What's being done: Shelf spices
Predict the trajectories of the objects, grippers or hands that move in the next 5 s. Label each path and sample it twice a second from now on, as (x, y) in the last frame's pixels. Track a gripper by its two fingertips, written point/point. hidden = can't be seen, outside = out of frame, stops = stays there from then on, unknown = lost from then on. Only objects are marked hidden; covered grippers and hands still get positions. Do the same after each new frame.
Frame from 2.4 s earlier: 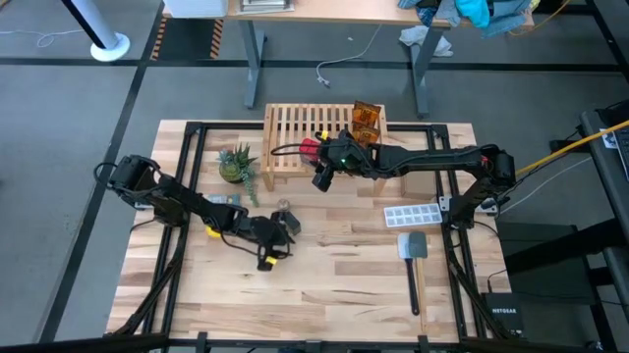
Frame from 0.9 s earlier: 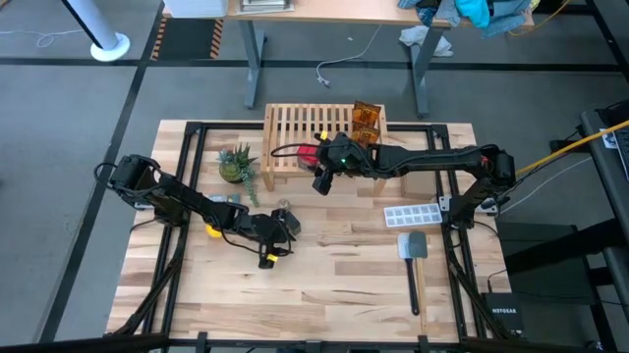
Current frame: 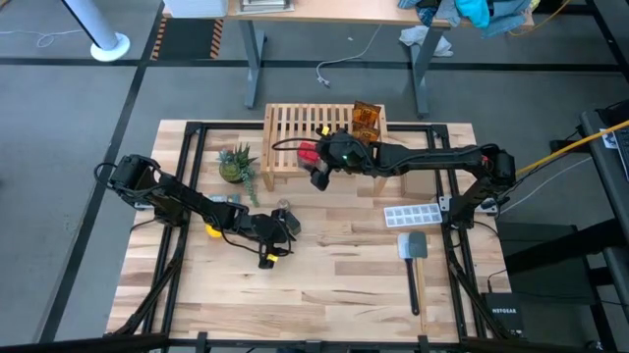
robot's left gripper: (295, 241)/(293, 252) (295, 241)/(293, 252) (295, 241)/(293, 252) (295, 241)/(293, 252) (296, 241)/(295, 252) (292, 242)/(291, 252) (275, 241)/(276, 250) (278, 223)/(280, 233) (282, 213)/(283, 224) (285, 228)/(286, 238) (284, 235)/(284, 246)
robot's right gripper: (305, 166)/(317, 146) (303, 162)/(314, 141) (317, 173)/(323, 148) (353, 233)/(347, 200) (372, 276)/(367, 241) (387, 290)/(385, 256) (385, 292)/(383, 258) (381, 296)/(379, 263) stops

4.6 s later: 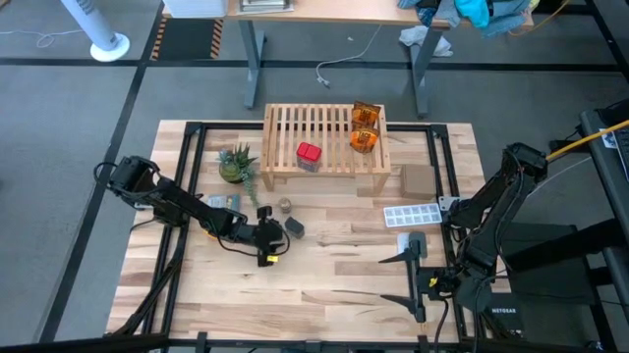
dark spice tin: (294, 227) (294, 227) (298, 233) (299, 236) (299, 236) (300, 237) (302, 239) (304, 240) (300, 226) (289, 193) (281, 171)
robot's left gripper: (285, 231)/(285, 242) (284, 229)/(285, 239) (291, 225)/(291, 236) (290, 237)/(289, 248) (288, 234)/(288, 246) (294, 228)/(294, 243) (301, 229)/(301, 244) (300, 239)/(300, 246) (303, 228)/(303, 235) (280, 187)/(280, 194) (276, 165)/(276, 172)

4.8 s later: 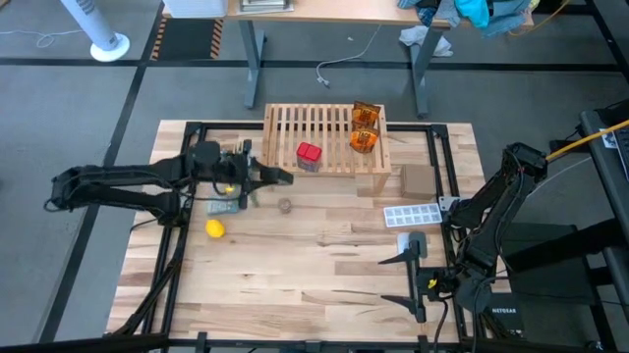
dark spice tin: (283, 177) (279, 161) (280, 147) (280, 132) (280, 130) stops
robot's left gripper: (277, 172)/(277, 179) (276, 158)/(275, 165) (277, 135)/(278, 141) (277, 132)/(278, 137) (276, 126)/(280, 136) (276, 114)/(281, 125) (257, 113)/(262, 125) (234, 161)/(237, 172) (246, 198)/(244, 210) (254, 204)/(254, 216) (270, 211)/(271, 223)
robot's right gripper: (381, 297)/(379, 264) (381, 297)/(379, 264) (381, 297)/(379, 264) (381, 297)/(379, 265) (381, 297)/(379, 264) (381, 297)/(379, 264) (387, 296)/(385, 264) (377, 292)/(369, 259) (382, 280)/(365, 251) (403, 269)/(388, 241) (409, 265)/(394, 237)

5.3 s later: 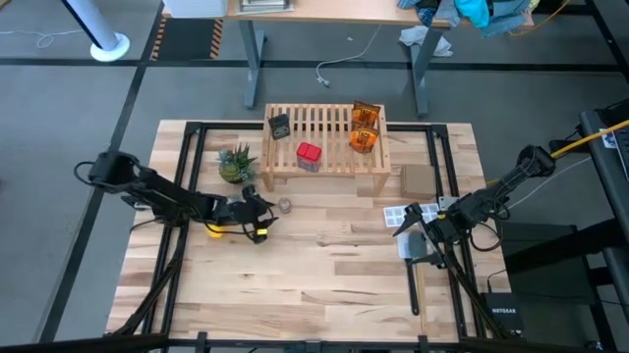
small clear spice jar: (285, 205) (286, 205) (286, 205) (287, 205) (288, 205) (290, 206) (291, 206) (291, 204) (285, 195) (275, 173) (271, 159)
robot's left gripper: (275, 206)/(278, 218) (280, 202)/(284, 214) (284, 200)/(288, 211) (286, 199)/(290, 210) (286, 197)/(291, 209) (288, 200)/(292, 211) (294, 202)/(298, 213) (295, 202)/(298, 211) (289, 192)/(292, 203) (274, 163)/(278, 174) (273, 149)/(277, 160)

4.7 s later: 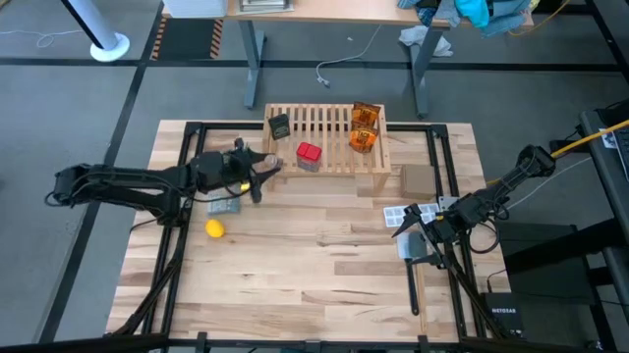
robot's left gripper: (274, 157)/(279, 167) (272, 150)/(276, 160) (275, 151)/(278, 161) (275, 143)/(281, 157) (259, 131)/(264, 146) (220, 157)/(224, 172) (225, 186)/(221, 203) (243, 193)/(239, 208) (243, 197)/(238, 214) (242, 185)/(242, 202) (246, 187)/(247, 203)
robot's right gripper: (408, 265)/(393, 239) (408, 265)/(393, 239) (408, 266)/(392, 239) (408, 266)/(392, 239) (410, 264)/(394, 238) (429, 270)/(406, 246) (434, 265)/(412, 241) stops

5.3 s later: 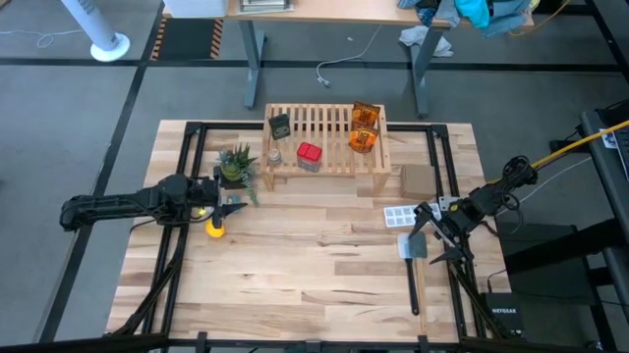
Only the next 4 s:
robot's right gripper: (430, 264)/(408, 240) (463, 282)/(434, 266) (450, 280)/(425, 261) (443, 281)/(418, 263) stops

